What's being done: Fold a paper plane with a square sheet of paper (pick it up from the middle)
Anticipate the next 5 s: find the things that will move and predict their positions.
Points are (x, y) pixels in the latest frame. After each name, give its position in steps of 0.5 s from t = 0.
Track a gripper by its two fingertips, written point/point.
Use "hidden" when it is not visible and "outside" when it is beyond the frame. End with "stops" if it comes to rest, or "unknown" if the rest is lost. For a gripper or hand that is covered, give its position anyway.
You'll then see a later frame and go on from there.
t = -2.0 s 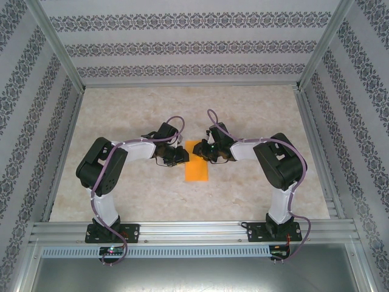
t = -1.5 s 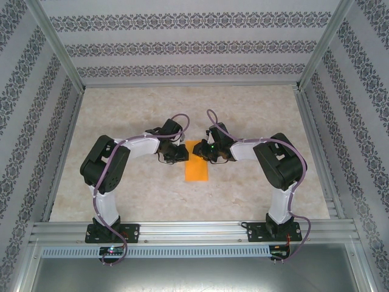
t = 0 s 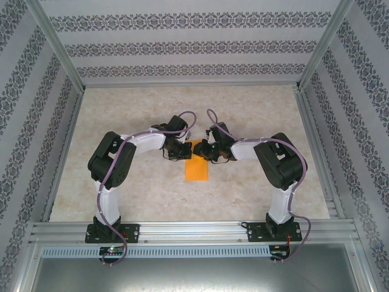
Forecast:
robot's right gripper: (194, 152)/(197, 154) (197, 150)/(199, 151) (204, 149)/(206, 150) (203, 141)/(205, 142) (204, 141)/(205, 142) (209, 141)/(210, 142) (202, 153)/(203, 153) (210, 154)/(211, 155) (199, 160)/(200, 160) (203, 166)/(204, 166) (202, 168)/(203, 168)

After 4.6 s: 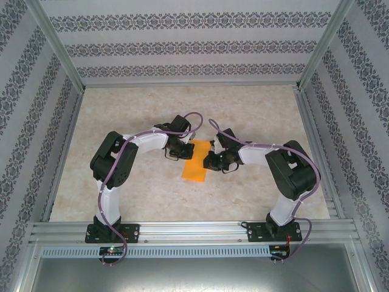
robot's right gripper: (204, 167)/(205, 168) (199, 169)/(200, 169) (202, 175)/(202, 175) (205, 180)/(205, 180) (198, 180)/(199, 180) (209, 182)/(210, 182) (206, 160)/(210, 162) (208, 143)/(213, 146) (206, 141)/(212, 144) (201, 144)/(206, 146) (198, 148)/(202, 150)

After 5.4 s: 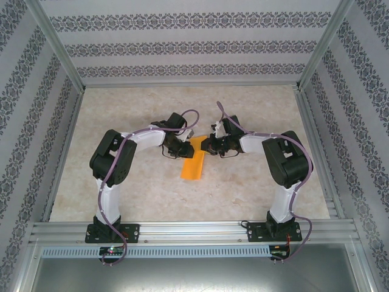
orange folded paper: (194, 158) (193, 148) (191, 140) (189, 141) (189, 148) (189, 153) (191, 154) stops
robot's left gripper: (188, 157)/(192, 157) (177, 147)/(185, 146) (172, 158)/(182, 155) (173, 152)/(178, 150) (177, 155)/(177, 155) (185, 162)/(185, 162) (187, 164)/(187, 164) (188, 164)/(188, 164) (192, 160)/(193, 160) (196, 159)/(196, 159) (196, 159)/(196, 159)
robot's right gripper: (200, 149)/(200, 149) (198, 139)/(198, 139) (196, 129)/(196, 129) (196, 129)/(196, 130) (192, 141)/(192, 141) (192, 145)/(193, 146) (199, 148)/(204, 150) (206, 144)/(211, 146) (203, 151)/(205, 152) stops

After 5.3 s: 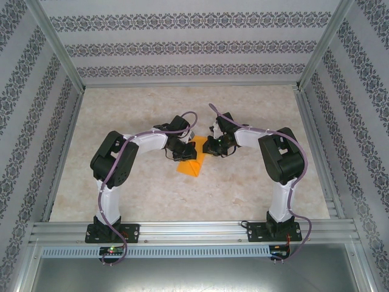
robot's left gripper: (195, 160)/(196, 160) (196, 161)/(196, 160) (195, 160)/(200, 159) (195, 159)/(203, 157) (195, 159)/(201, 158) (195, 159)/(201, 158) (194, 159)/(201, 157) (194, 158)/(201, 157) (192, 151)/(200, 150) (187, 152)/(194, 153) (187, 154)/(194, 155)
robot's right gripper: (203, 153)/(205, 153) (203, 152)/(205, 153) (208, 147)/(210, 148) (211, 155)/(213, 156) (204, 162)/(204, 162) (195, 170)/(195, 171) (196, 170)/(196, 170) (198, 170)/(198, 170) (198, 170)/(198, 170) (198, 170)/(198, 170) (198, 162)/(200, 162)

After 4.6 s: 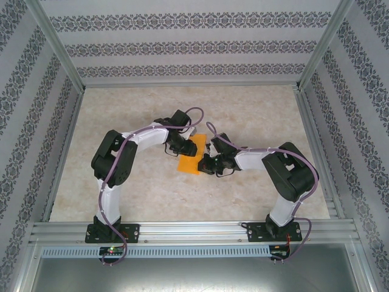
robot's right gripper: (198, 170)/(198, 170) (199, 159)/(201, 160) (199, 151)/(202, 152) (198, 153)/(201, 154) (200, 155)/(200, 155) (201, 155)/(201, 155) (202, 154)/(202, 154) (202, 154)/(202, 154) (202, 154)/(202, 154) (202, 153)/(203, 154) (201, 159)/(202, 160)

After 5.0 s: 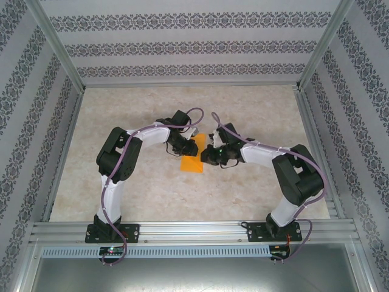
robot's left gripper: (192, 156)/(195, 156) (192, 155)/(195, 156) (192, 156)/(195, 156) (192, 156)/(195, 156) (192, 156)/(195, 156) (192, 155)/(195, 156) (186, 154)/(189, 154) (175, 145)/(180, 145) (174, 146)/(182, 145) (171, 152)/(182, 150) (171, 153)/(182, 148)
robot's right gripper: (201, 160)/(202, 160) (199, 167)/(199, 167) (201, 168)/(201, 168) (202, 169)/(202, 169) (195, 166)/(195, 166) (198, 167)/(198, 167) (199, 167)/(199, 167) (199, 168)/(200, 168) (200, 155)/(205, 156) (197, 157)/(202, 157) (194, 156)/(194, 156)

